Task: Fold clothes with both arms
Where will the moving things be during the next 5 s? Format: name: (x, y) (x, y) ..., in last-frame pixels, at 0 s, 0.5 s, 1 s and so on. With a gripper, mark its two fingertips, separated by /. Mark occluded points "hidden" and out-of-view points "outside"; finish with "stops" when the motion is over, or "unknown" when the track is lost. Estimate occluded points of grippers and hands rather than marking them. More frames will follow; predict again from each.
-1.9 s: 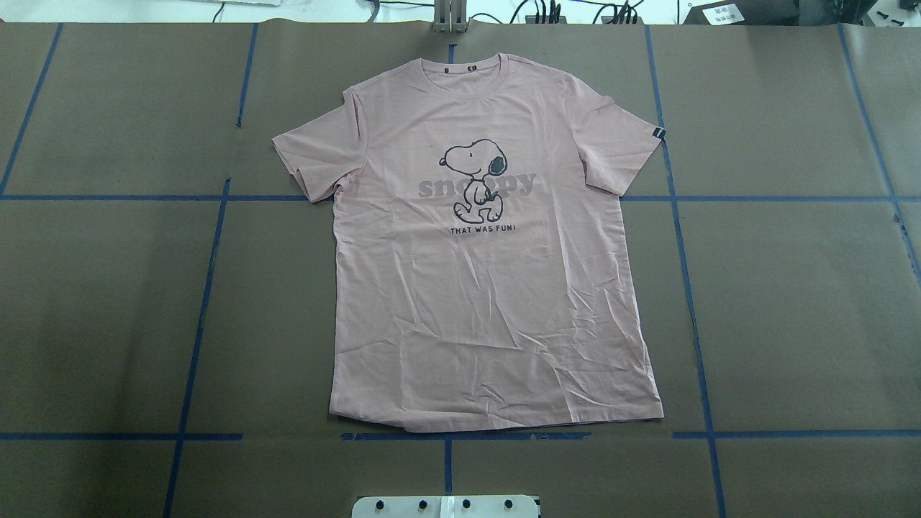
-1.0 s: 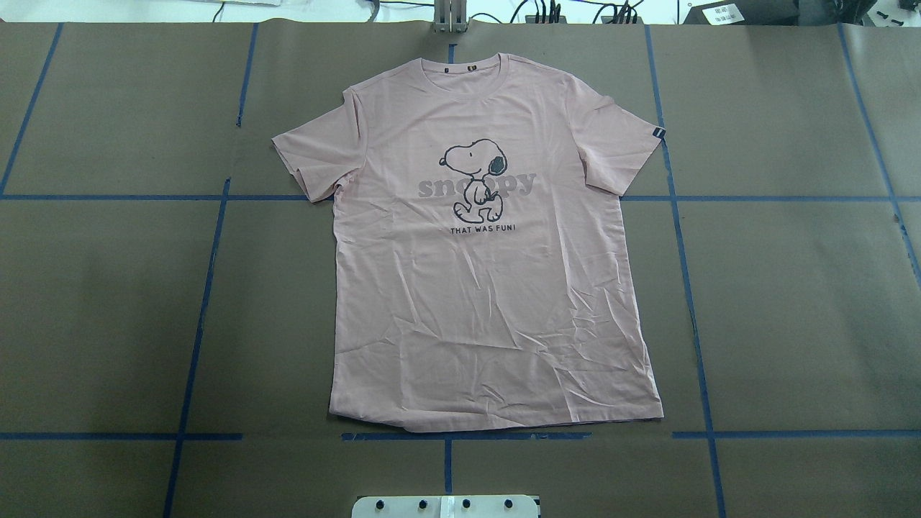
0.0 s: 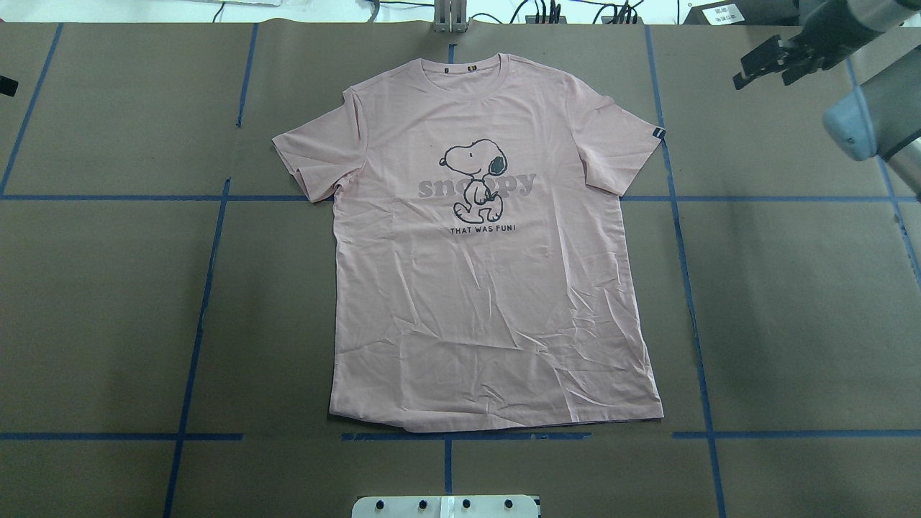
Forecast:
robot's left gripper: outside/(14, 90) outside/(30, 84) stops
robot's right gripper: (735, 86)/(780, 81) (667, 124)/(710, 119) (648, 137)/(691, 130) (646, 135)/(686, 128) (645, 136)/(682, 129) (652, 136)/(669, 133) (650, 126)/(651, 126) (613, 95)/(614, 95) (543, 106)/(544, 105) (489, 118)/(511, 115) (486, 116)/(533, 110)

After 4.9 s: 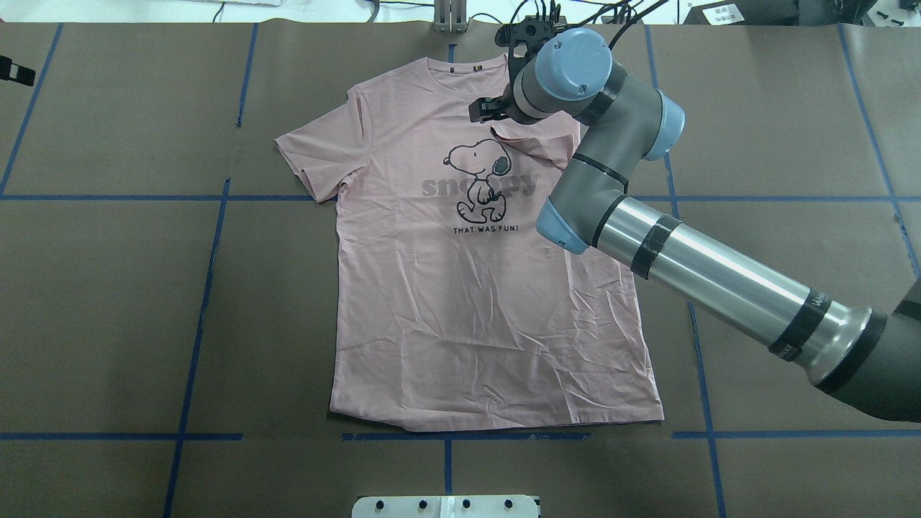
robot's left gripper: outside/(32, 80) outside/(33, 74) outside/(33, 74) outside/(32, 73) outside/(32, 74) outside/(32, 75) outside/(31, 74) outside/(31, 74) outside/(35, 68) (71, 87)/(122, 89) (127, 92)/(179, 95)
robot's right gripper: (484, 117)/(529, 112) (513, 114)/(560, 110) (531, 125)/(577, 122) (546, 137)/(578, 135) (555, 141)/(574, 139) (557, 138)/(558, 138) (543, 147)/(544, 146) (536, 171)/(545, 170) (524, 176)/(563, 172) (563, 149)/(617, 149) (640, 137)/(699, 131)

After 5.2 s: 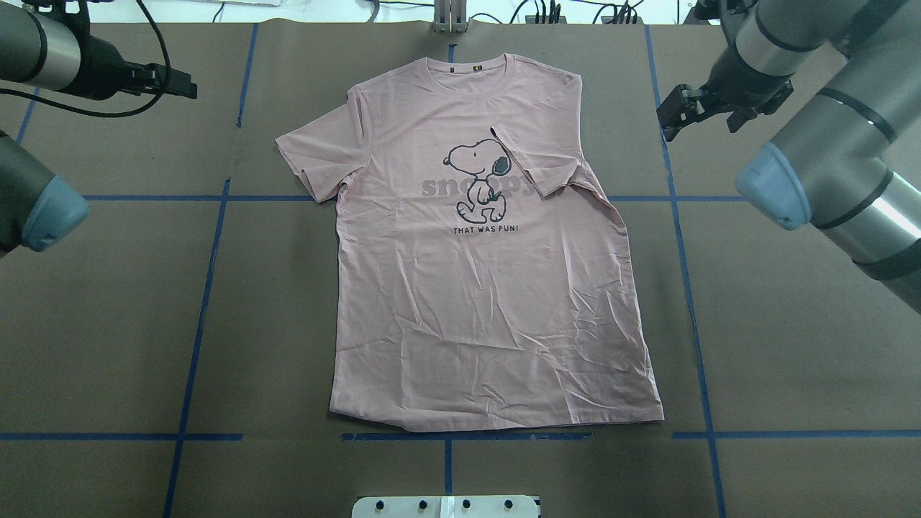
robot's left gripper: (143, 89)/(195, 93) (183, 92)/(234, 97) (223, 113)/(273, 115) (255, 126)/(305, 126) (266, 133)/(315, 132) (265, 137)/(310, 137) (266, 139)/(306, 140) (270, 140)/(301, 141) (286, 140)/(288, 140) (295, 134)/(295, 134) (344, 114)/(344, 114)
robot's right gripper: (667, 137)/(726, 129) (728, 143)/(787, 131) (793, 139)/(851, 127) (818, 137)/(875, 126) (822, 134)/(880, 124) stops

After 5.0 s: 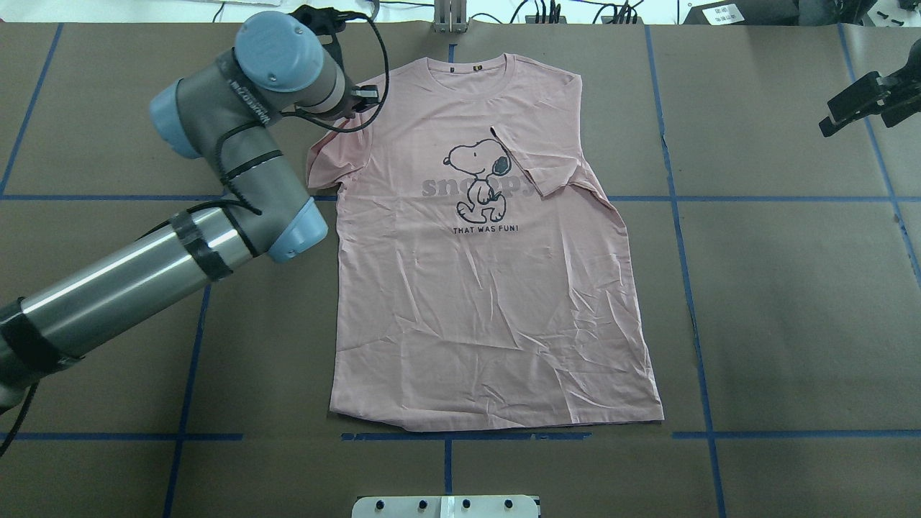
robot's left gripper: (351, 112)/(352, 112) (405, 114)/(406, 114) (432, 138)/(432, 138) (430, 137)/(452, 129) (406, 140)/(456, 120) (330, 179)/(387, 162) (312, 273)/(370, 263) (305, 316)/(363, 309) (292, 322)/(352, 314) stops
robot's right gripper: (825, 131)/(882, 122) (826, 130)/(884, 121) (826, 130)/(885, 121) (826, 130)/(885, 121) (825, 129)/(884, 119) (830, 133)/(889, 125) (816, 157)/(877, 153) (727, 208)/(788, 212) (633, 288)/(691, 294) (621, 349)/(677, 356) (619, 386)/(675, 393)

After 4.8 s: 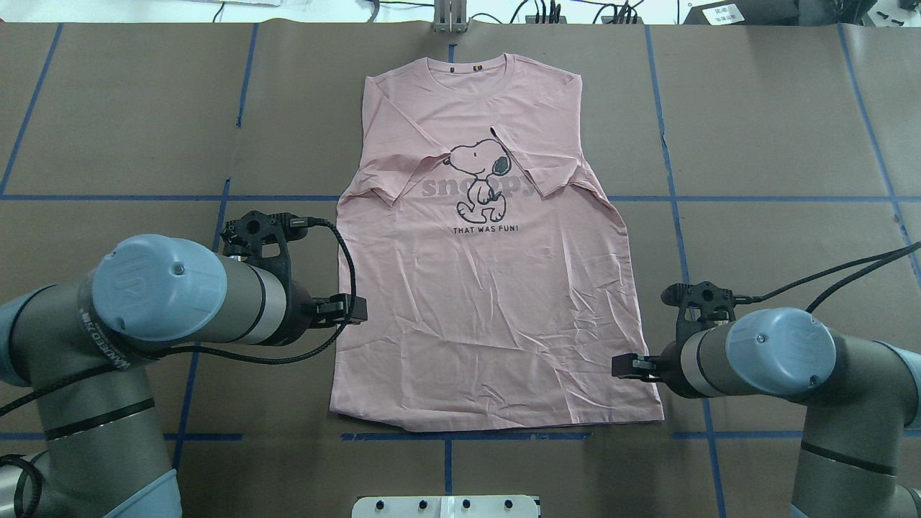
robot's left gripper: (296, 323)/(356, 316) (297, 324)/(357, 317) (297, 324)/(357, 317) (297, 324)/(357, 317) (296, 324)/(357, 317) (293, 325)/(354, 318) (293, 325)/(353, 318) (296, 331)/(357, 324) (318, 401)/(377, 388) (331, 410)/(387, 395) (335, 415)/(388, 400)
robot's right gripper: (622, 372)/(678, 378) (618, 395)/(674, 401) (621, 400)/(677, 406) (623, 406)/(672, 411) (626, 408)/(666, 412) (631, 408)/(656, 411) (641, 409)/(642, 409) (633, 407)/(635, 407) (629, 400)/(630, 400) (623, 394)/(625, 394) (618, 391)/(619, 391)

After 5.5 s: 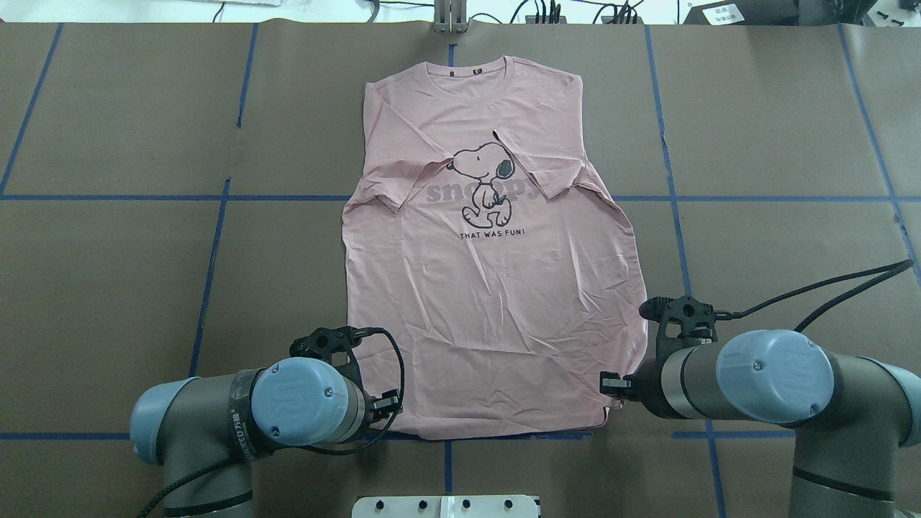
pink Snoopy T-shirt: (491, 260) (491, 260) (488, 262) (478, 276) (468, 305) (463, 312) (462, 275) (461, 233) (460, 215) (461, 206) (463, 203)
robot's left gripper: (339, 423)/(388, 410) (359, 420)/(371, 416) (362, 415)/(363, 415) (336, 422)/(337, 421) (318, 451)/(320, 450) (306, 466)/(307, 466) (298, 363)/(299, 363) (301, 256)/(302, 256) (305, 181)/(306, 181) (316, 163)/(316, 163) (319, 161)/(320, 161)
robot's right gripper: (617, 390)/(618, 391) (616, 391)/(618, 391) (614, 392)/(615, 393) (606, 409)/(608, 409) (596, 452)/(598, 452) (589, 450)/(591, 450) (583, 341)/(584, 341) (584, 231)/(586, 232) (583, 173)/(584, 174) (599, 136)/(600, 137) (579, 113)/(581, 114)

